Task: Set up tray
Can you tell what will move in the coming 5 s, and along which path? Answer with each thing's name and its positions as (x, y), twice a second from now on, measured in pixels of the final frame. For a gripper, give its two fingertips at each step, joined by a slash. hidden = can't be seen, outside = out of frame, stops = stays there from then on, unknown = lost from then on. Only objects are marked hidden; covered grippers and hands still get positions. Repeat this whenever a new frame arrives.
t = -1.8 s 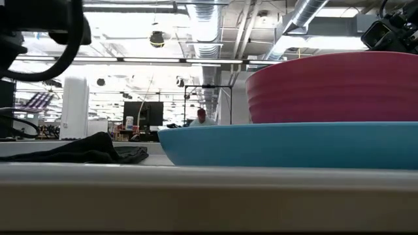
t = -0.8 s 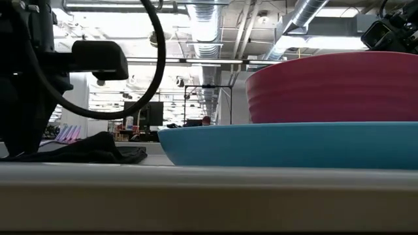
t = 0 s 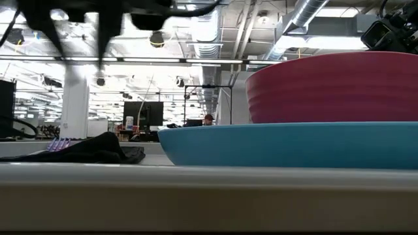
robot's left gripper: (98, 86)/(79, 87) (211, 73)/(210, 71) (236, 83)/(237, 82) (227, 121)/(227, 121) (226, 123)/(226, 122) (242, 121)/(240, 121) (231, 142)/(230, 143) (234, 144)/(233, 145) (235, 144)/(234, 145) (237, 143)/(235, 145) (235, 153)/(232, 155)

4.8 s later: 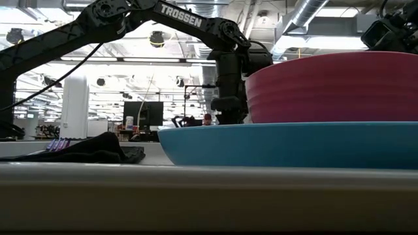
teal-handled spoon: hidden hidden hidden (217, 108) (197, 39) (89, 21) (18, 74) (30, 94) (41, 129) (52, 137) (50, 151)
robot's left gripper: (238, 144)/(236, 145) (233, 155)/(230, 157) (230, 153)/(229, 154) (215, 112)/(214, 111) (205, 42)/(201, 40) (88, 10)/(79, 7) outside (44, 104)/(35, 105) (56, 146)/(47, 147) (72, 145)/(63, 147) (97, 142)/(60, 149)

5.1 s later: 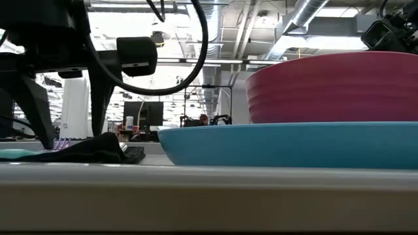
robot's left gripper: (97, 142)/(55, 150) (193, 67)/(186, 62) (181, 97)/(192, 93) (172, 112)/(183, 110) (170, 127)/(182, 125) (168, 138)/(180, 137) (164, 138)/(176, 137) (166, 153)/(178, 152) (167, 156)/(172, 156) (174, 145)/(175, 145) (183, 88)/(186, 88)

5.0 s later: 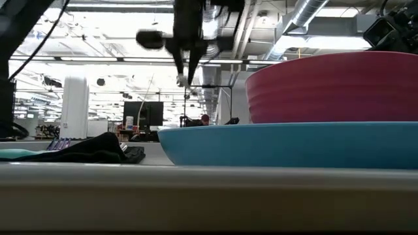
teal-handled spoon: (49, 154) (49, 154) (49, 154) (50, 154) (50, 154) (51, 155) (58, 154) (63, 154) stops
white-handled knife: (185, 85) (158, 51) (131, 97) (120, 124) (113, 141) (106, 159) (111, 156) (115, 155) stops
robot's left gripper: (183, 88)/(186, 88) (161, 47)/(164, 47) (136, 103)/(141, 104) (116, 124)/(120, 125) (108, 139)/(113, 140) (103, 172)/(108, 172) (107, 166)/(115, 167) (112, 140)/(143, 142) (211, 11)/(229, 3) outside outside

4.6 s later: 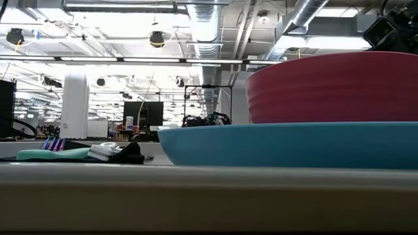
robot's left gripper: outside outside outside (121, 17)/(120, 13) (113, 25)/(112, 22) (107, 38)/(106, 35) (99, 45)/(96, 42) stops
robot's right gripper: (346, 63)/(342, 67) (346, 63)/(342, 67) (346, 63)/(342, 67) (346, 63)/(342, 67) (346, 63)/(342, 67) (346, 63)/(342, 67) (346, 63)/(342, 67) (346, 63)/(342, 67) (346, 63)/(342, 67) (344, 44)/(340, 50) (342, 24)/(339, 31)

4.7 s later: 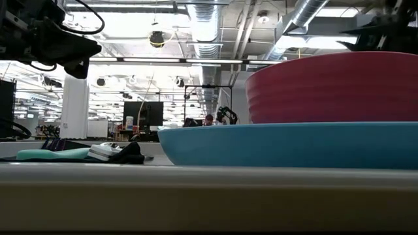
robot's right gripper: (340, 34)/(338, 40) (323, 33)/(322, 39) (224, 32)/(226, 38) (179, 54)/(183, 60) (152, 80)/(157, 86) (124, 65)/(129, 72) (139, 85)/(151, 96) (146, 88)/(158, 99) (138, 76)/(149, 86) (207, 38)/(214, 46) (264, 17)/(262, 29)

